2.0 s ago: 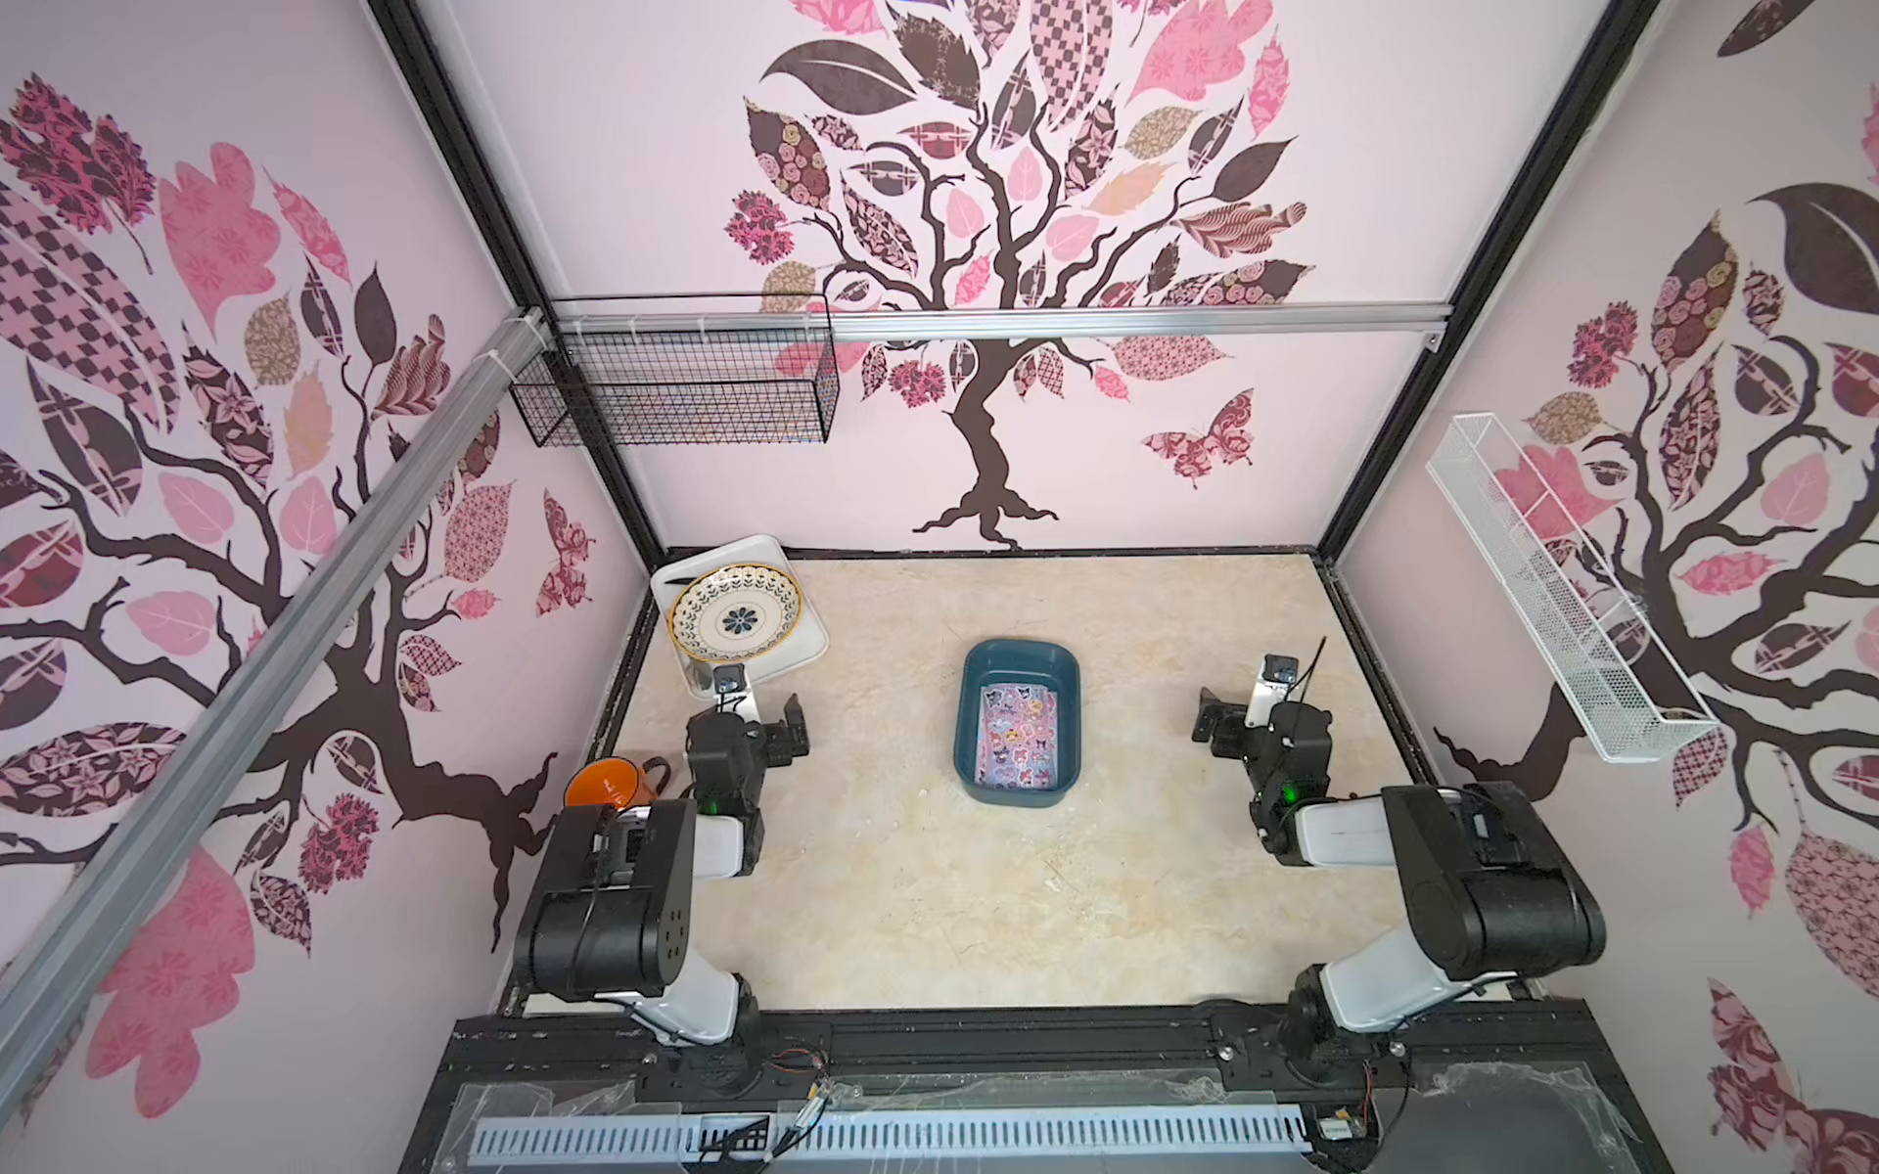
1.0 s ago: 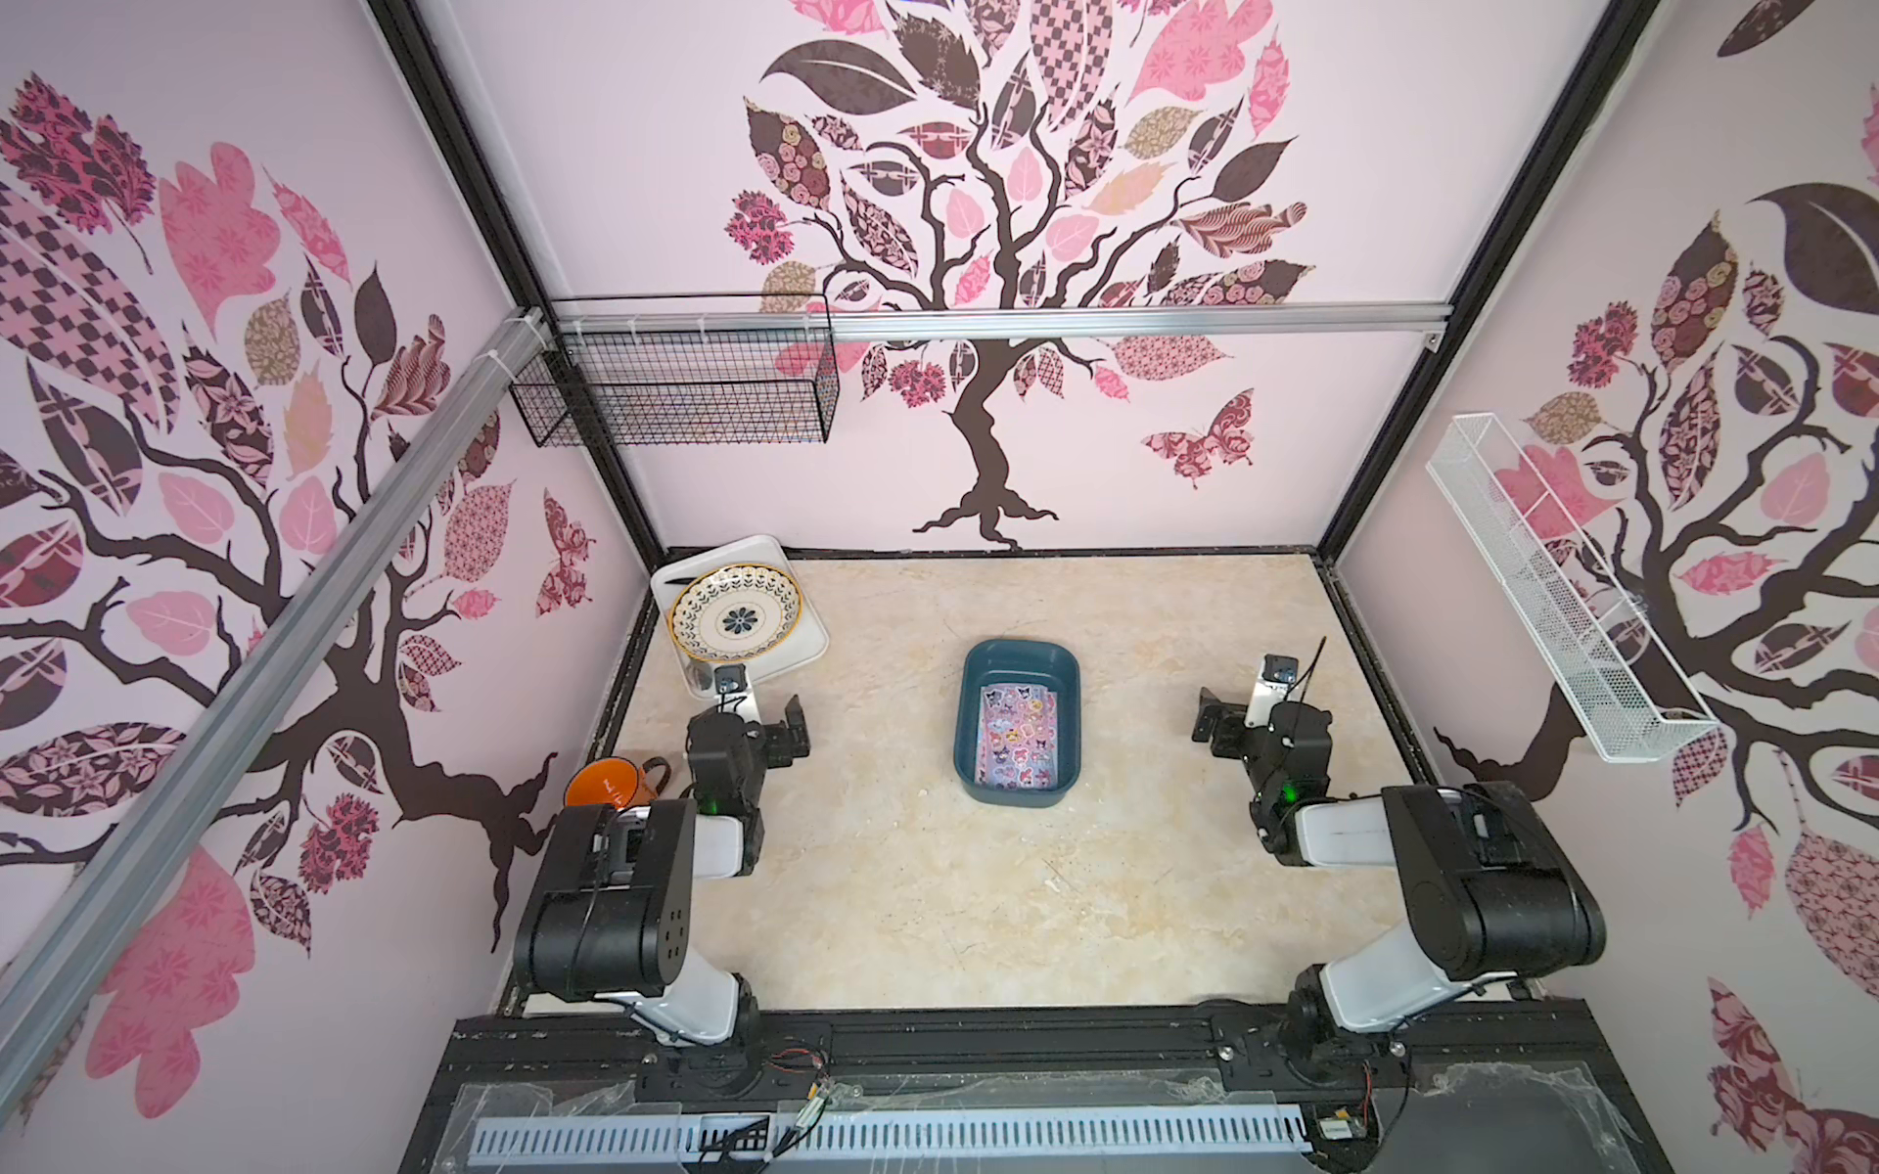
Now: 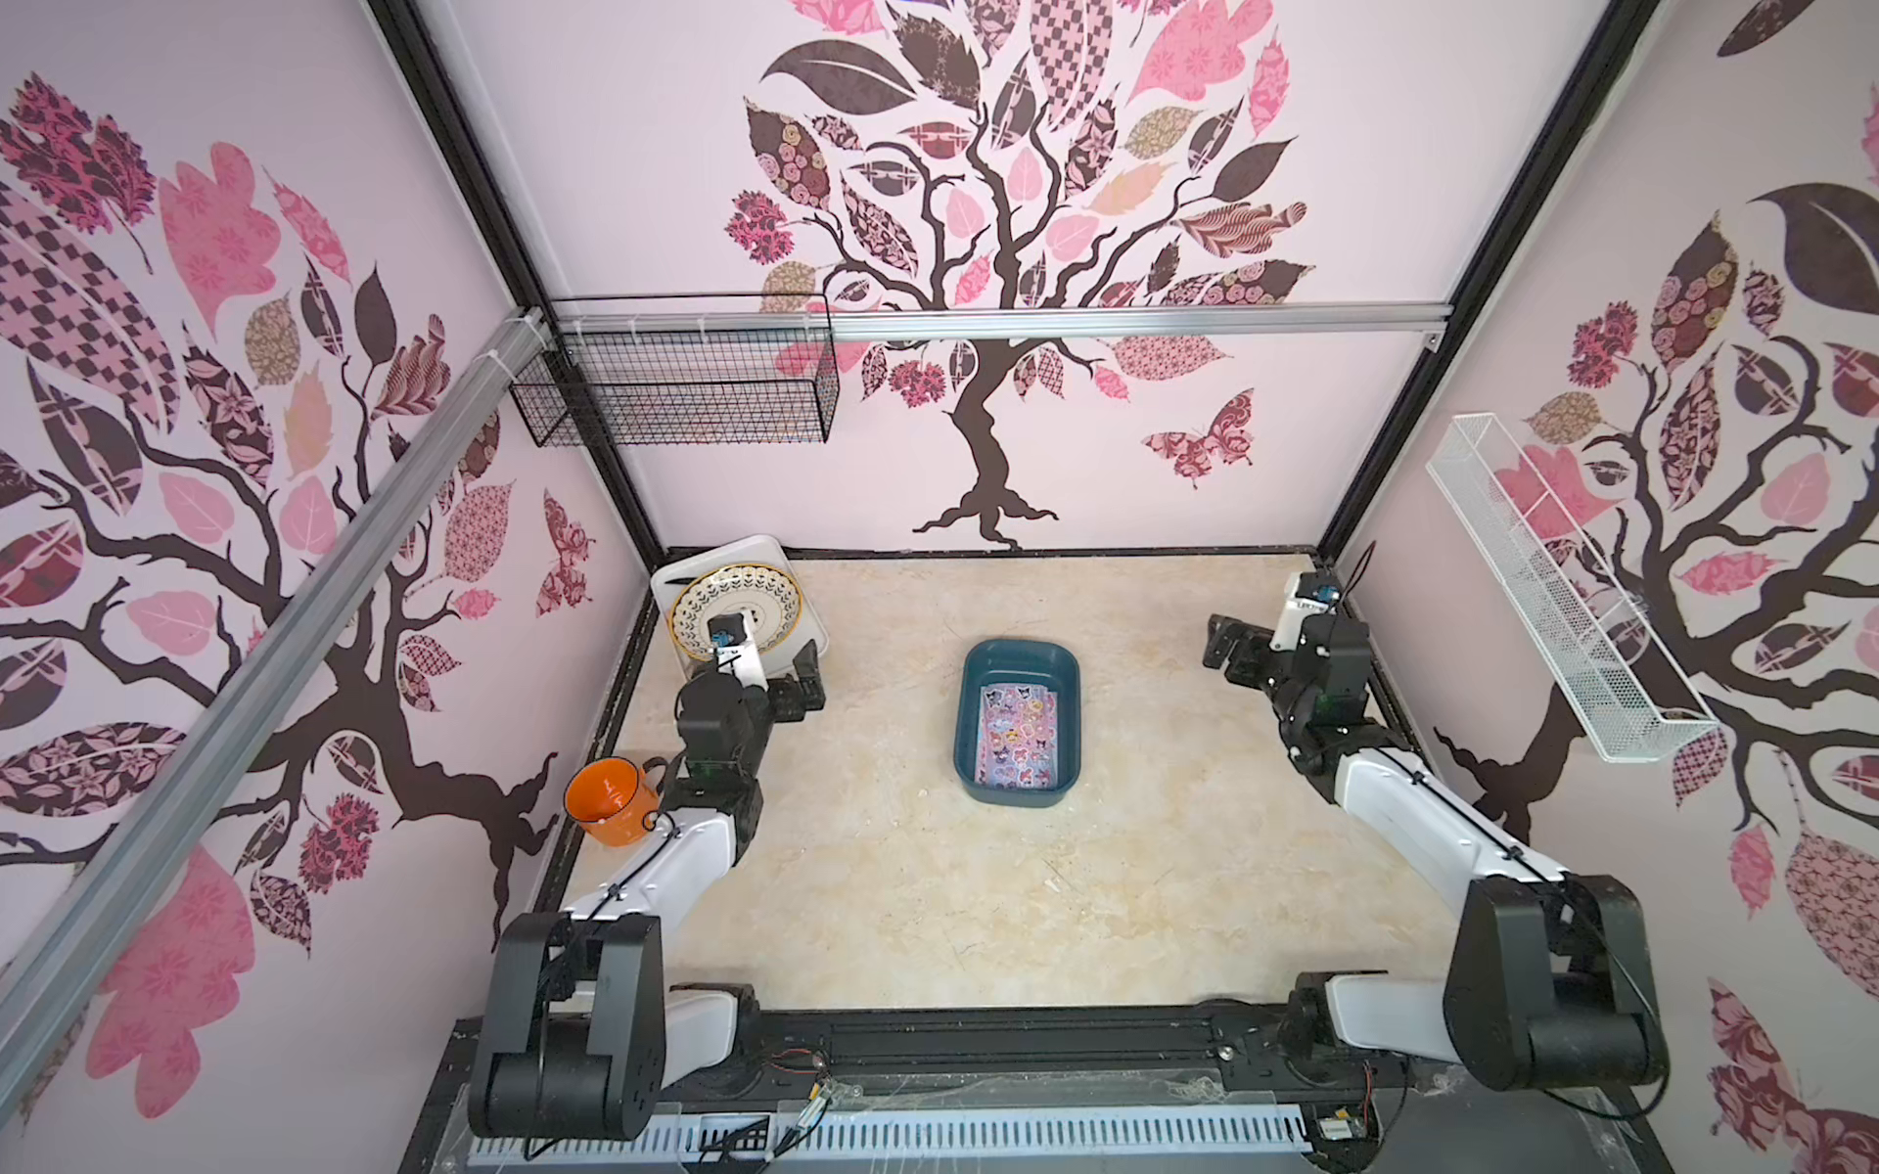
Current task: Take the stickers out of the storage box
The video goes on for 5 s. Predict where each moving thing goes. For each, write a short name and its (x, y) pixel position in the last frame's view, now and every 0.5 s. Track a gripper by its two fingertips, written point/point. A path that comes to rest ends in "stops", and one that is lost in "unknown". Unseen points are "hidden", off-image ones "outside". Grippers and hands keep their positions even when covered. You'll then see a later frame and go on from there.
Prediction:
teal storage box: (1019, 722) (1019, 722) (1070, 740) (1117, 763) (1157, 763) stops
pink and purple sticker sheet: (1016, 737) (1016, 737) (1067, 754) (1111, 778) (1148, 778) (1160, 772) (1160, 772) (1160, 772) (1162, 772) stops
robot's left gripper: (750, 650)/(819, 645) (906, 684)/(952, 674) (1022, 693)/(1067, 689) (1040, 757)/(1085, 750) (1094, 778)/(1140, 775) (1053, 738)/(1099, 734) (1006, 729)/(1056, 732) (968, 732)/(1024, 737) stops
robot's right gripper: (1210, 619)/(1276, 636) (1102, 689)/(1157, 704) (1106, 705)/(1165, 718) (1146, 718)/(1207, 739) (1152, 706)/(1207, 729) (1170, 707)/(1231, 726) (1126, 737)/(1188, 740) (1120, 771)/(1185, 765) (1133, 762)/(1176, 757) (1141, 763)/(1173, 760) (1150, 742)/(1174, 741)

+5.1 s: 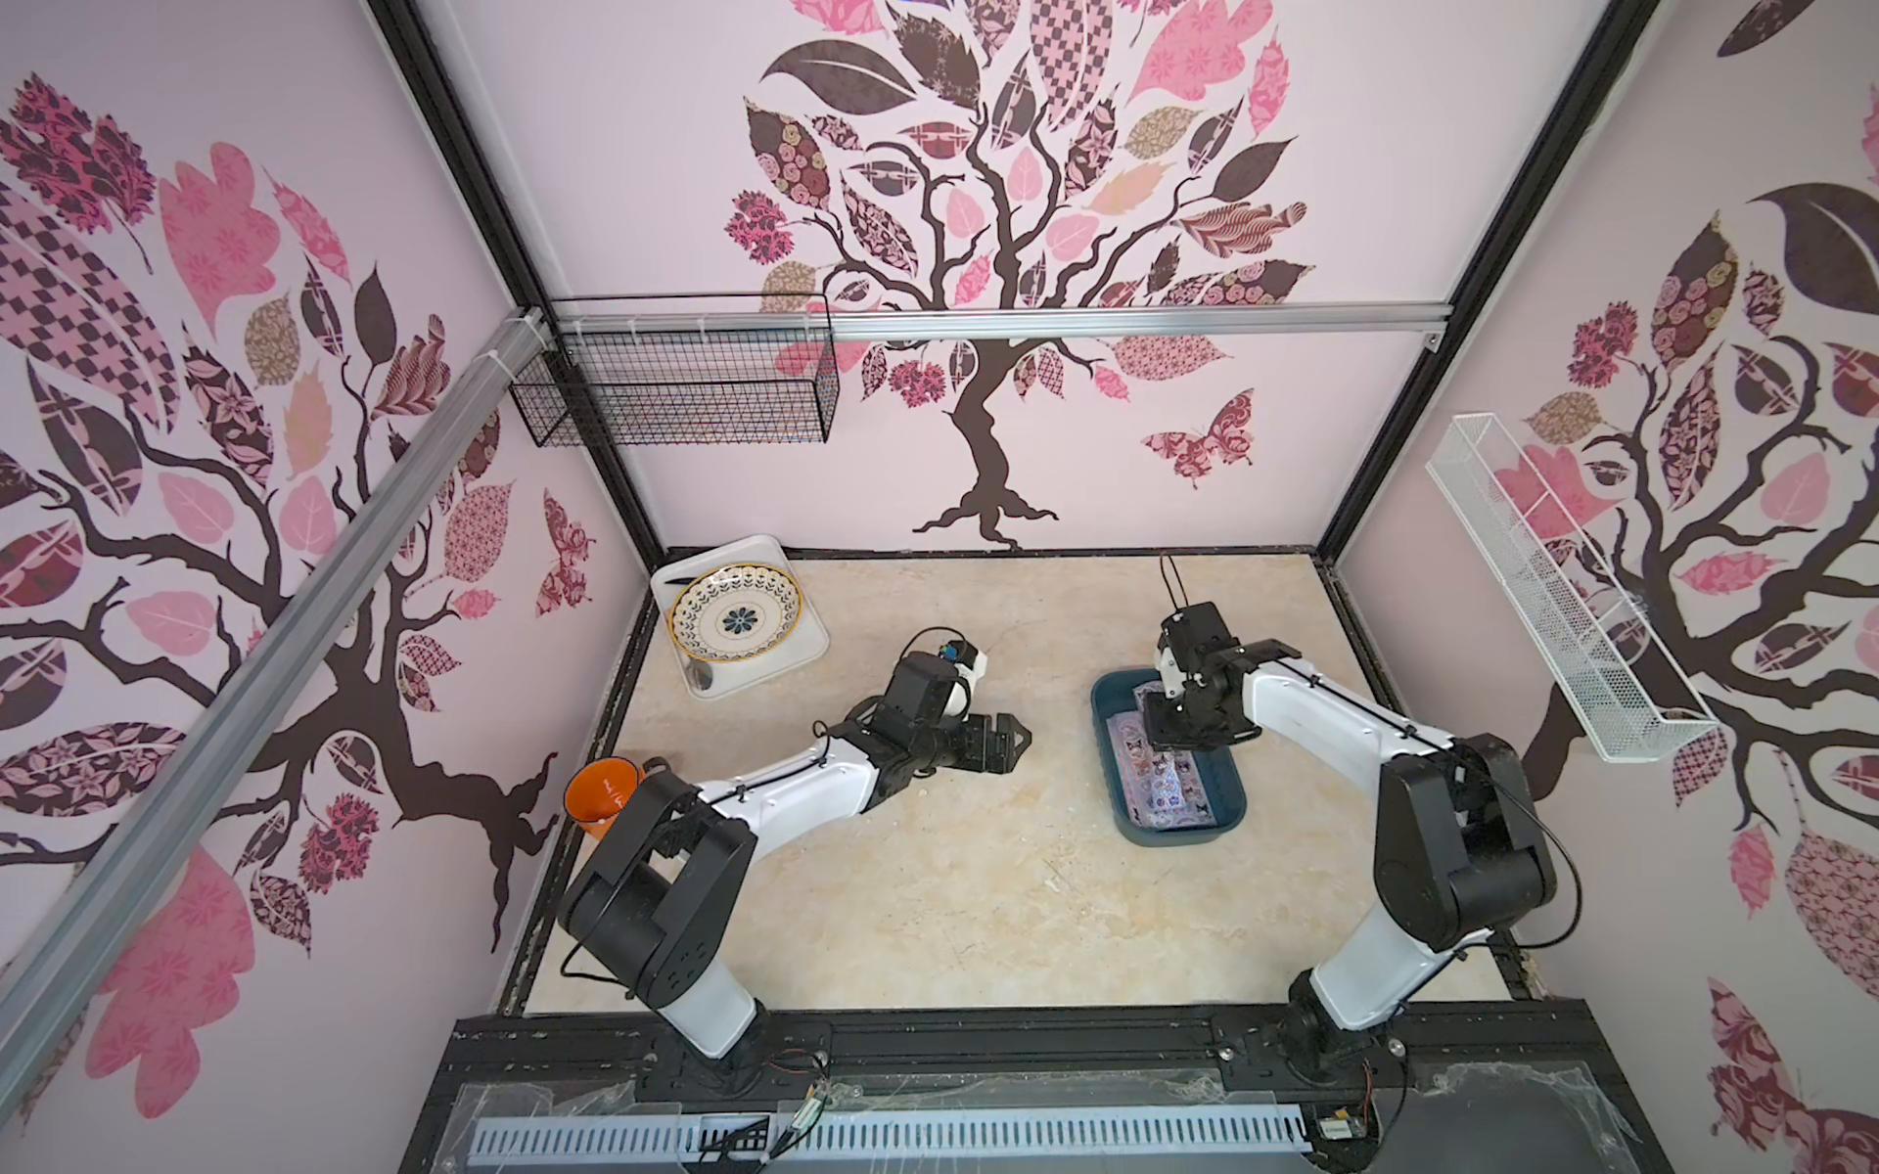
pink and purple sticker sheet: (1166, 754) (1159, 732) (1148, 719) (1129, 695) (1116, 690) (1097, 670) (1080, 651) (1071, 635) (1058, 629) (1044, 626) (1030, 622)
robot's left gripper: (978, 735)/(1031, 741) (1031, 722)/(1064, 728) (1065, 711)/(1091, 716) (1098, 709)/(1119, 715) (1111, 712)/(1119, 714) (1087, 691)/(1088, 691) (1081, 681)/(1082, 681) (1065, 650)/(1065, 649) (1064, 648)/(1065, 648) (1031, 642)/(1031, 642) (1031, 638)/(1031, 637)
robot's right gripper: (1151, 738)/(1175, 738) (1161, 712)/(1182, 715) (1153, 692)/(1172, 694) (1132, 685)/(1149, 689) (1123, 683)/(1138, 688) (1112, 679)/(1144, 692) (1085, 654)/(1106, 683) (1082, 628)/(1092, 655) (1071, 639)/(1083, 668) (1071, 625)/(1077, 654) (1051, 621)/(1055, 654)

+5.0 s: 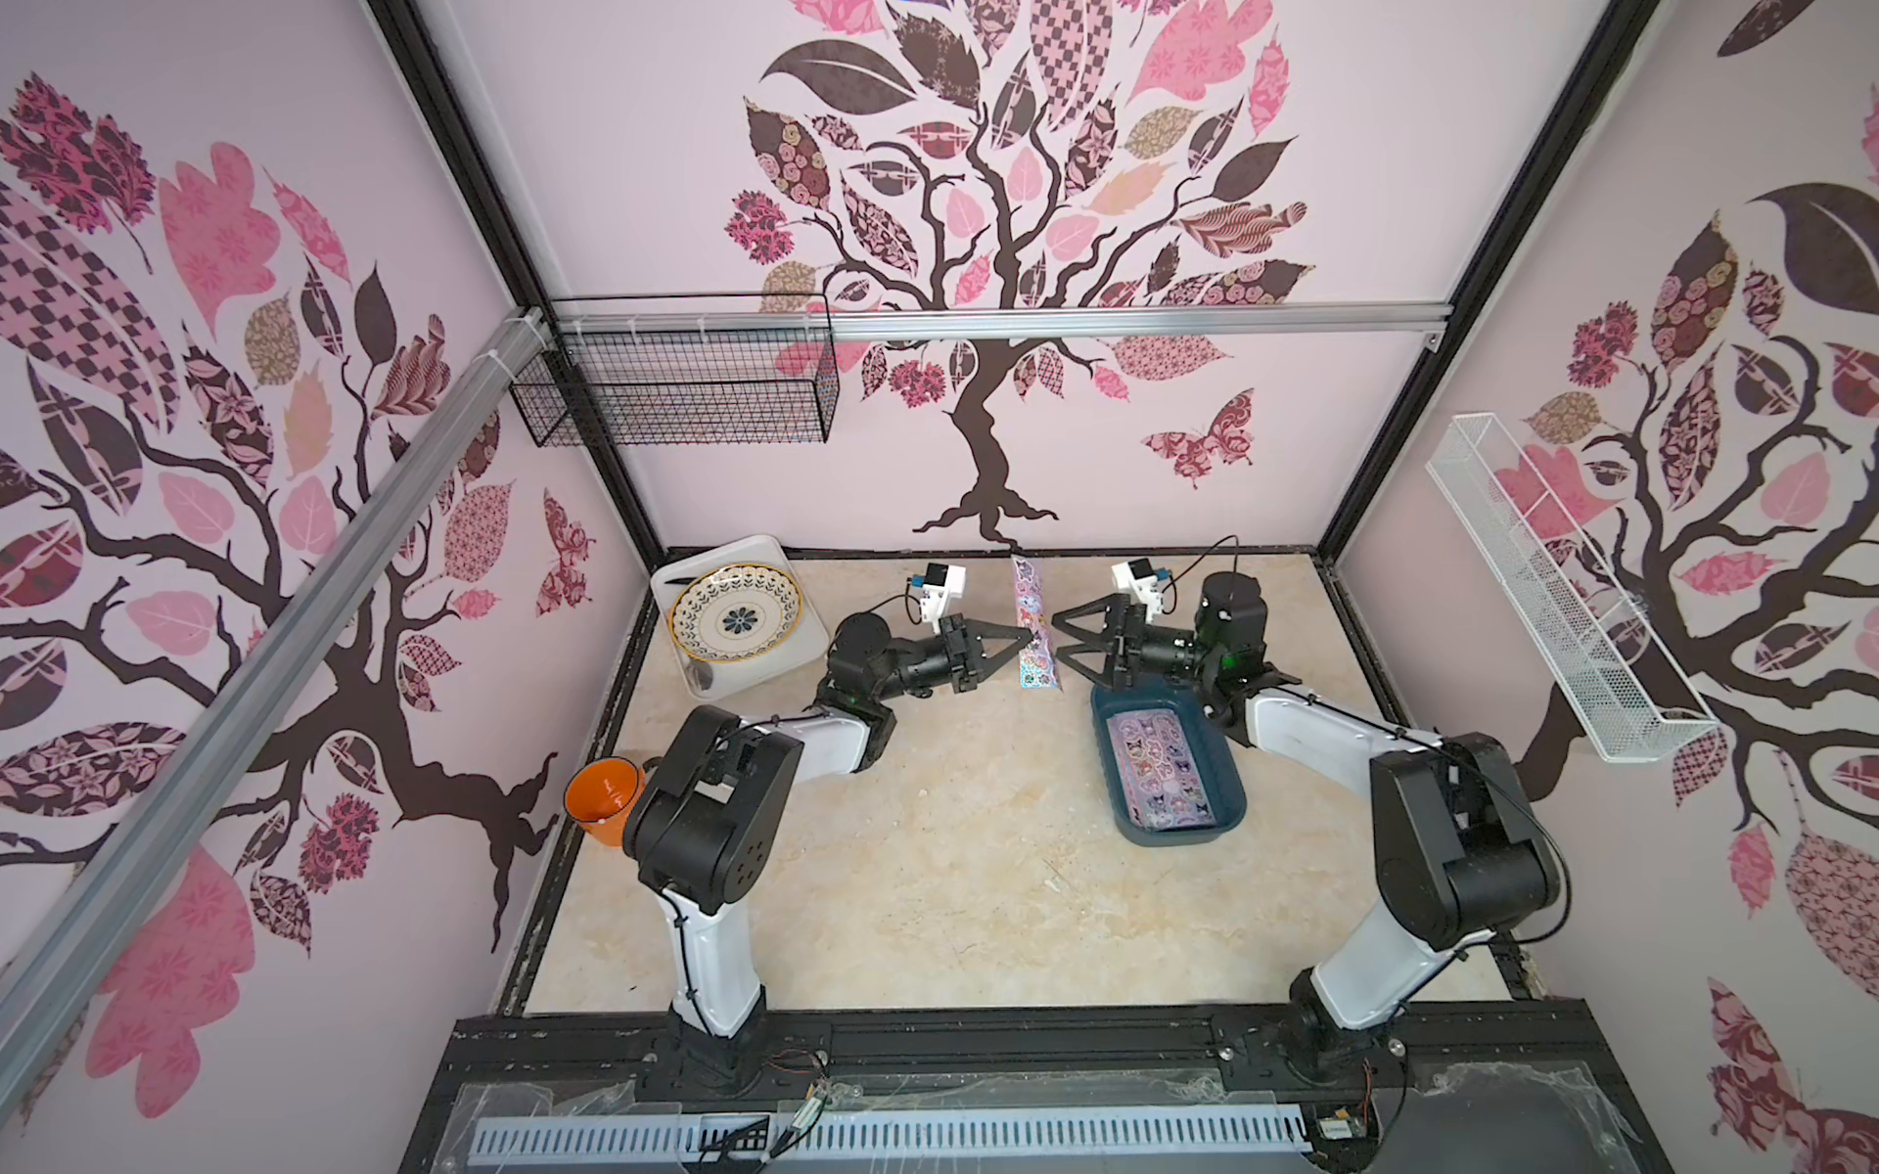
pink and purple sticker sheet: (1030, 622) (1030, 619) (1029, 628) (1028, 636) (1023, 657) (969, 653) (864, 664) stops
robot's left gripper: (1031, 638)/(1031, 637) (1031, 636)/(1031, 635) (1031, 636)/(1031, 636) (1004, 653)/(1004, 652) (1001, 666)/(1003, 663) (890, 696)/(909, 680) (859, 714)/(883, 698) (858, 718)/(886, 699) (852, 720)/(882, 702) (853, 709)/(884, 692) (869, 699)/(892, 687)
robot's right gripper: (1051, 621)/(1055, 654) (1037, 617)/(1040, 649) (1036, 613)/(1037, 648) (1043, 620)/(1047, 645) (1049, 645)/(1049, 645) (976, 658)/(976, 658) (878, 675)/(878, 675) (898, 678)/(899, 679) (892, 671)/(905, 679) (963, 673)/(985, 683) (1089, 694)/(1117, 701)

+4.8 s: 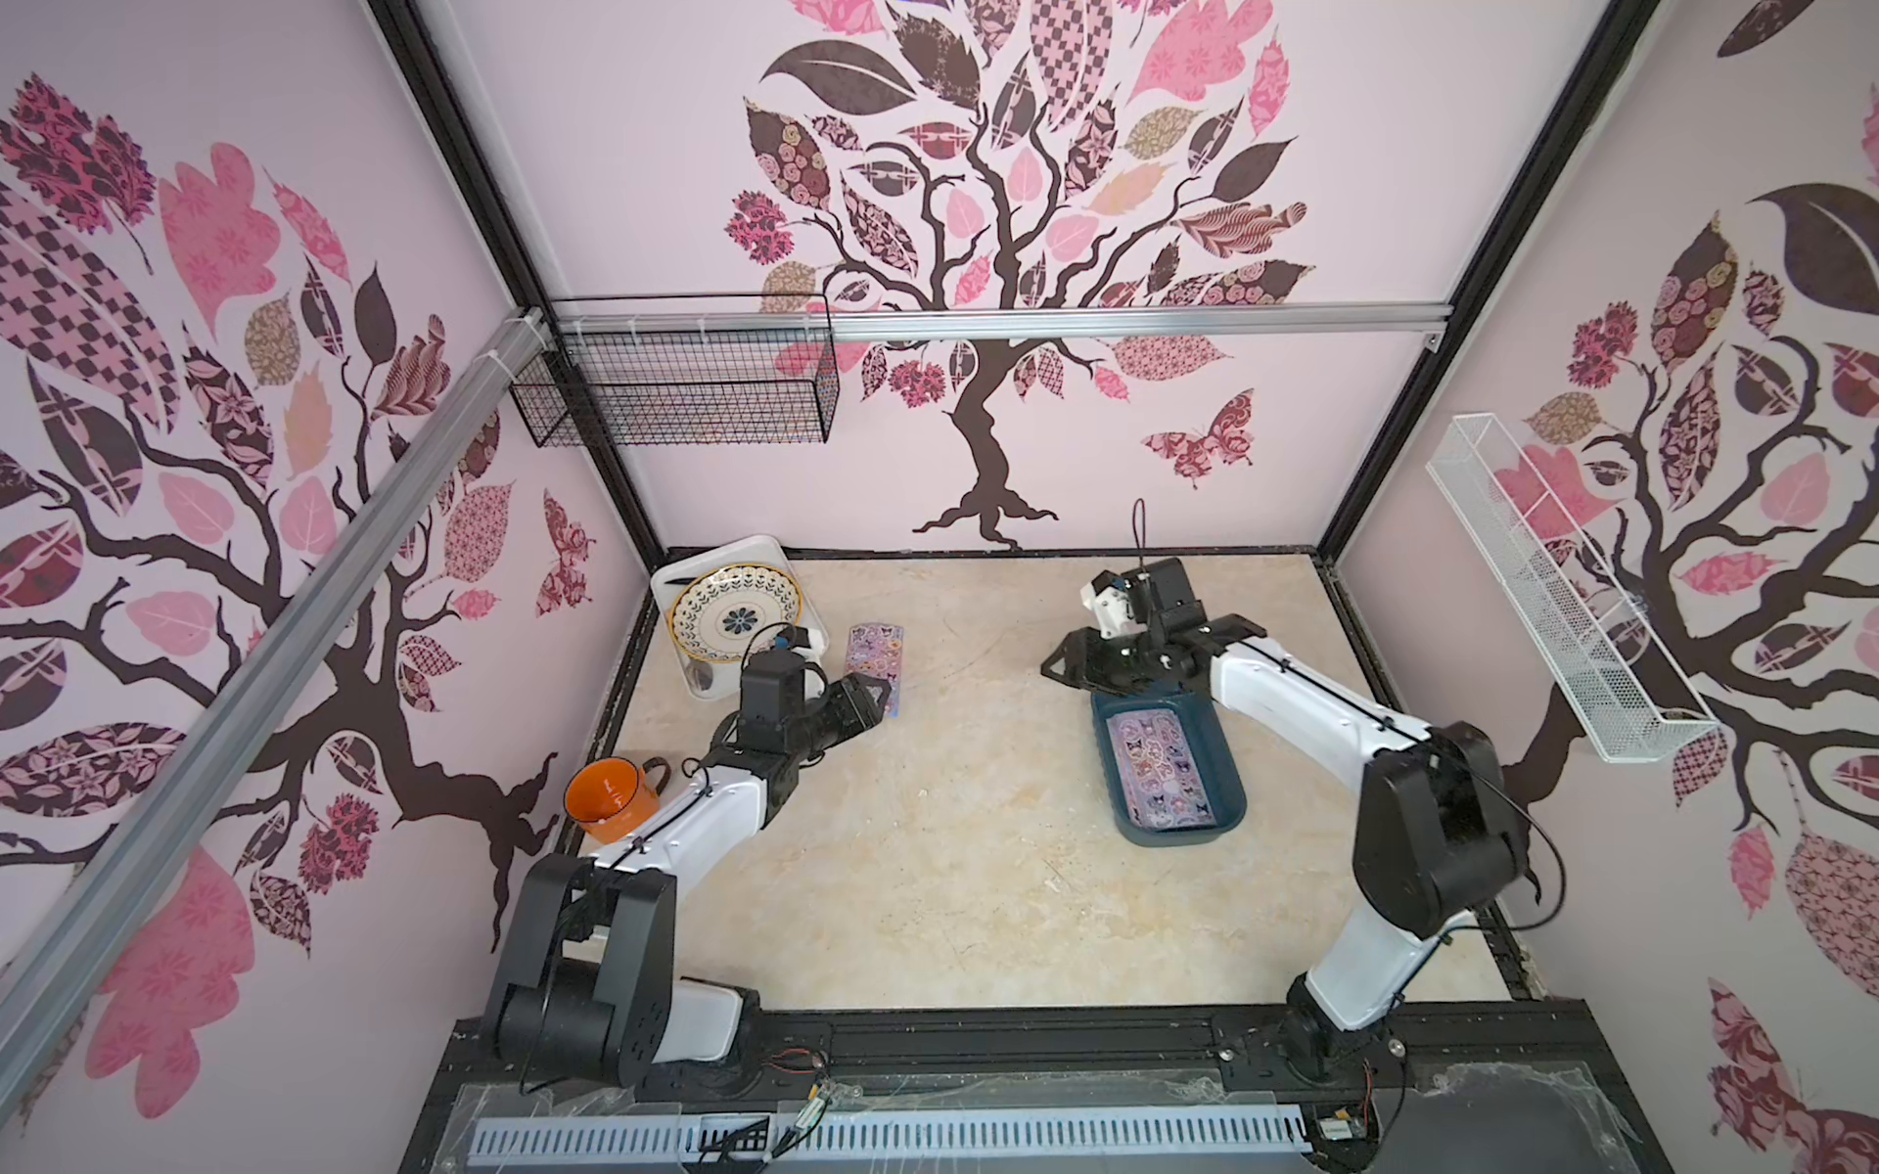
pink and purple sticker sheet: (1160, 769) (1160, 769) (1160, 769) (1168, 769) (1172, 765) (1173, 760) (1174, 754) (1176, 744) (1170, 722) (1159, 699) (1128, 703)
robot's left gripper: (865, 701)/(891, 687) (872, 698)/(897, 686) (894, 717)/(919, 707) (898, 711)/(926, 706) (895, 712)/(924, 708) (897, 713)/(926, 709) (904, 714)/(933, 711) (930, 706)/(956, 701) (980, 694)/(1002, 691) (1022, 686)/(1041, 687) (1064, 720)/(1080, 726)
robot's right gripper: (1044, 670)/(1069, 678) (1147, 747)/(1199, 755) (1141, 750)/(1197, 752) (1134, 762)/(1199, 765) (1148, 765)/(1203, 765) (1156, 759)/(1190, 760) (1158, 741)/(1188, 742) (1163, 735)/(1189, 738) (1163, 720)/(1184, 723) (1159, 694)/(1178, 697) (1124, 703)/(1138, 708)

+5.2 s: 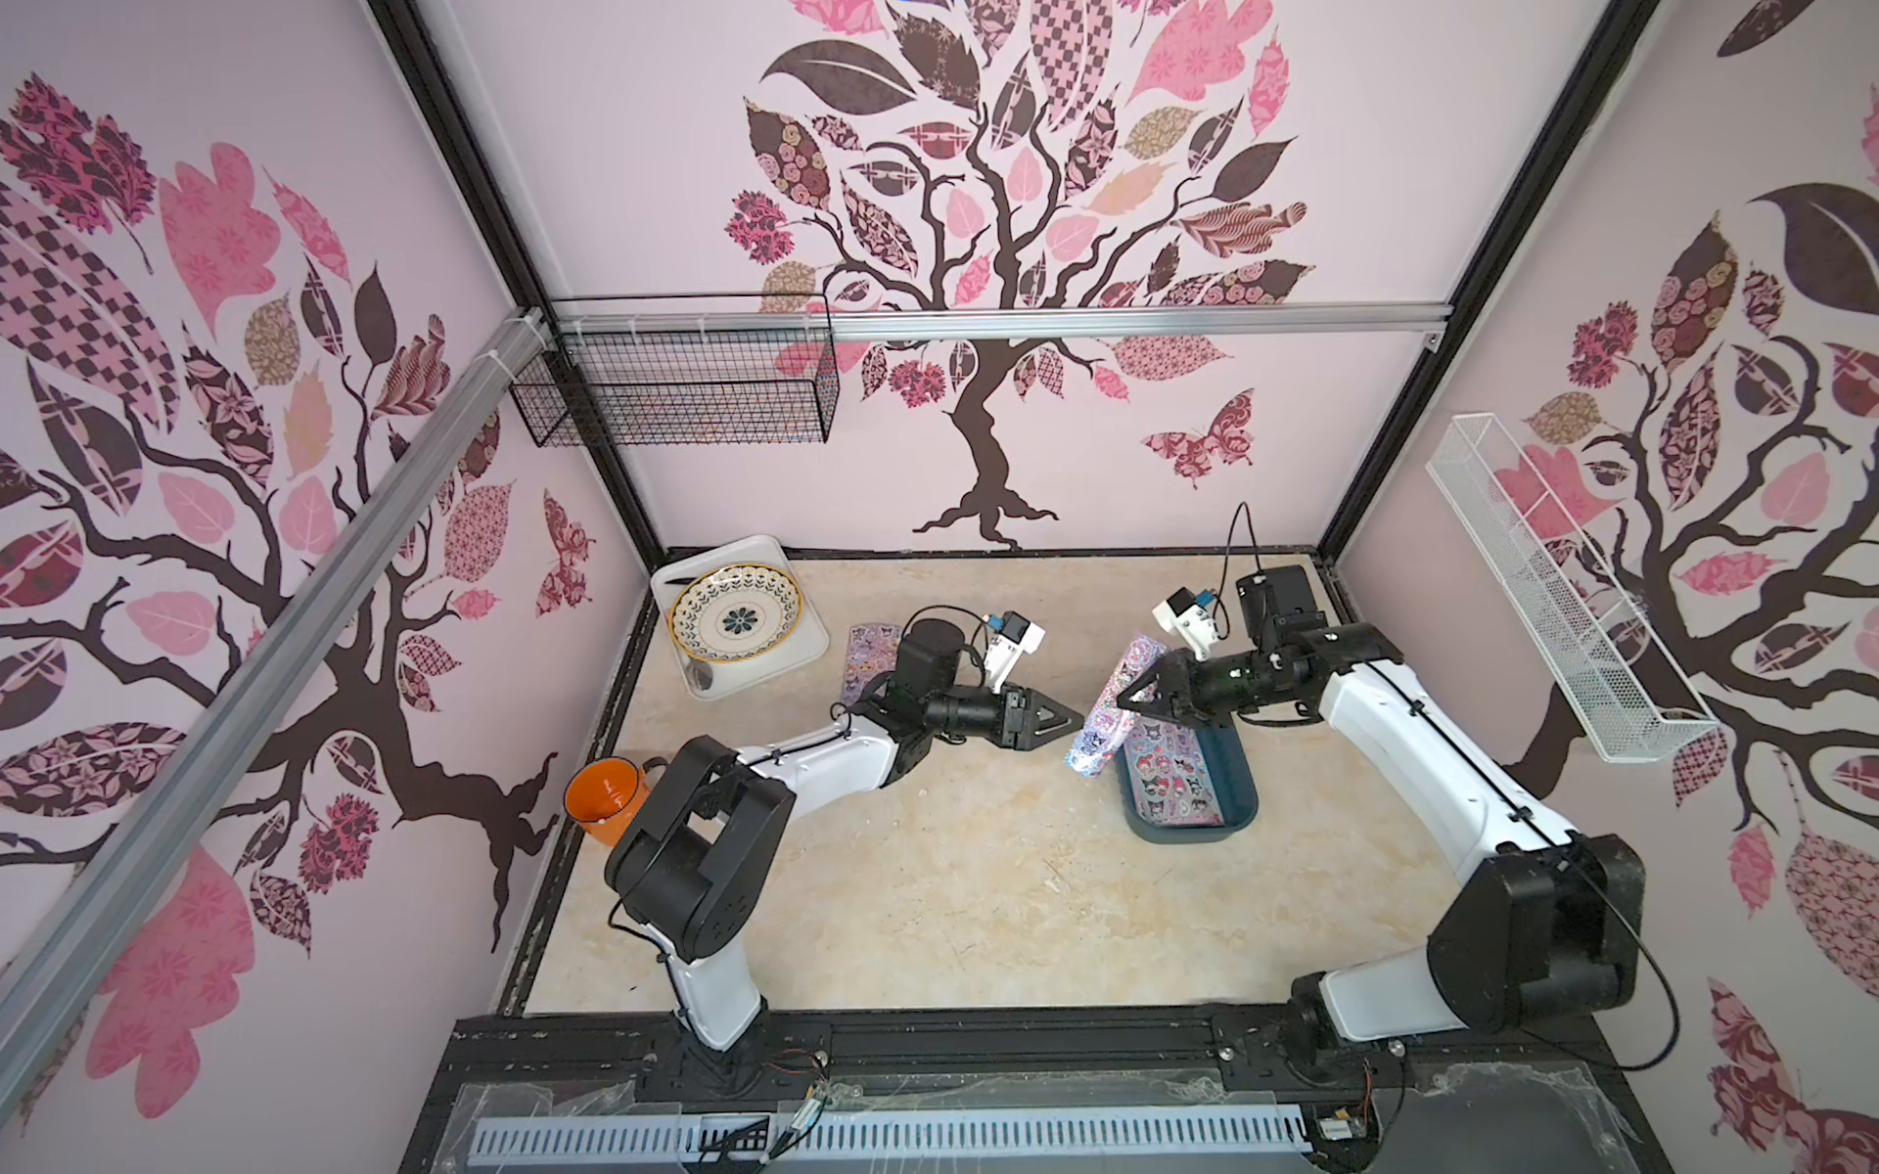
pink and purple sticker sheet: (1116, 704) (1107, 699) (1103, 701) (1081, 674) (1050, 635) (1049, 627) (1052, 638) (1053, 648) (1050, 656) (1050, 673) (1032, 690)
robot's left gripper: (1068, 719)/(1083, 724) (1081, 720)/(1090, 722) (1089, 716)/(1089, 717) (1057, 683)/(1057, 682) (1037, 639)/(1037, 638) (1033, 632)/(1033, 632) (1027, 648)/(1028, 648) (1022, 654)/(1023, 654) (1019, 668)/(1019, 667) (1013, 683)/(1013, 683) (937, 718)/(944, 713)
robot's right gripper: (1119, 702)/(1131, 707) (1111, 695)/(1123, 701) (1105, 701)/(1118, 709) (1092, 686)/(1113, 706) (1071, 644)/(1081, 673) (1049, 631)/(1053, 658) (1051, 636)/(1059, 658) (1056, 652)/(1064, 663) (1062, 659)/(1063, 661) (1054, 677)/(1054, 677) (1031, 696)/(1032, 696)

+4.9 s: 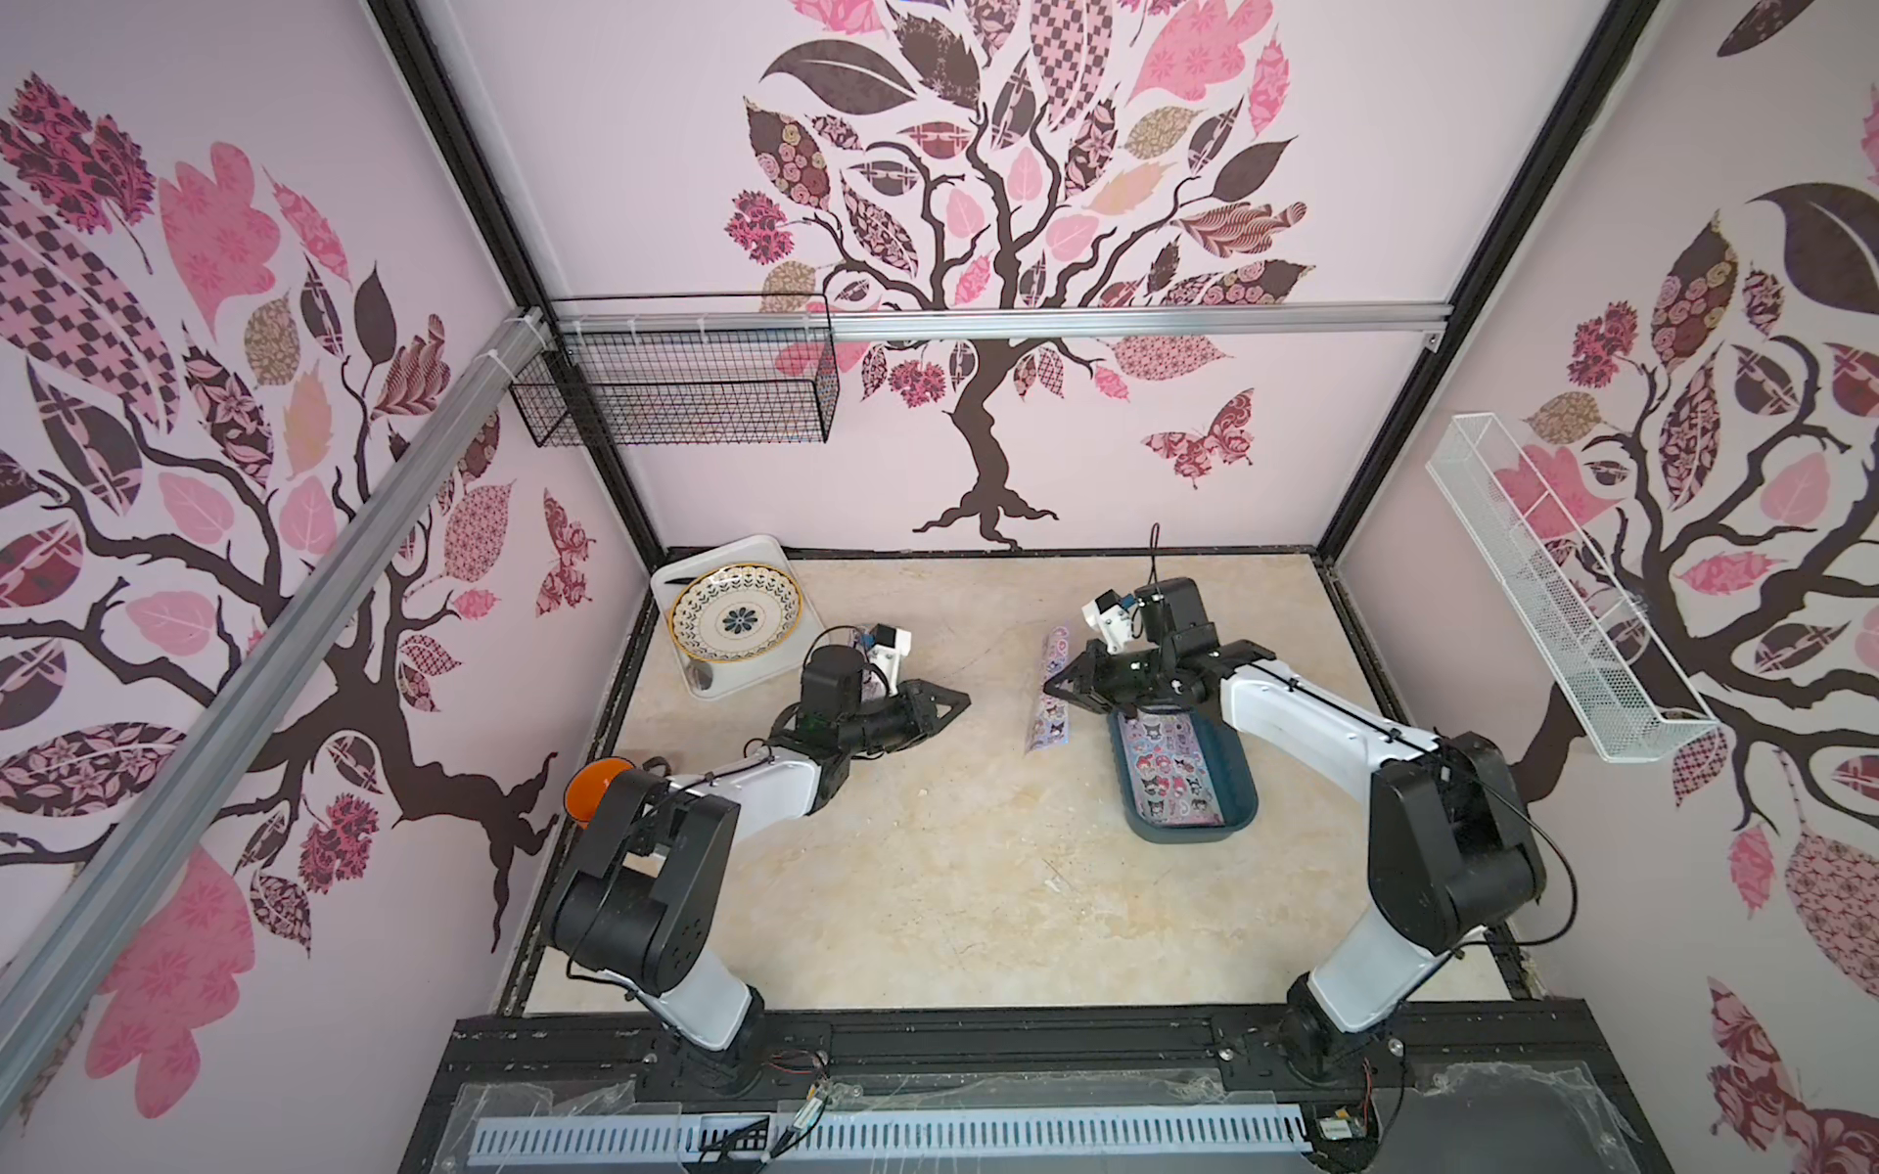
pink and purple sticker sheet: (1054, 690) (972, 690) (960, 684) (964, 680) (945, 671) stops
robot's left gripper: (963, 707)/(970, 703) (881, 717)/(888, 712) (863, 731)/(872, 727) stops
robot's right gripper: (1044, 689)/(1044, 690) (965, 688)/(966, 688) (960, 684)/(961, 684) (973, 686)/(975, 687) (950, 675)/(952, 676) (943, 672)/(947, 674) (938, 670)/(945, 674) (935, 667)/(949, 673) (938, 662)/(959, 671) (954, 665)/(979, 673) (983, 689)/(1010, 696)

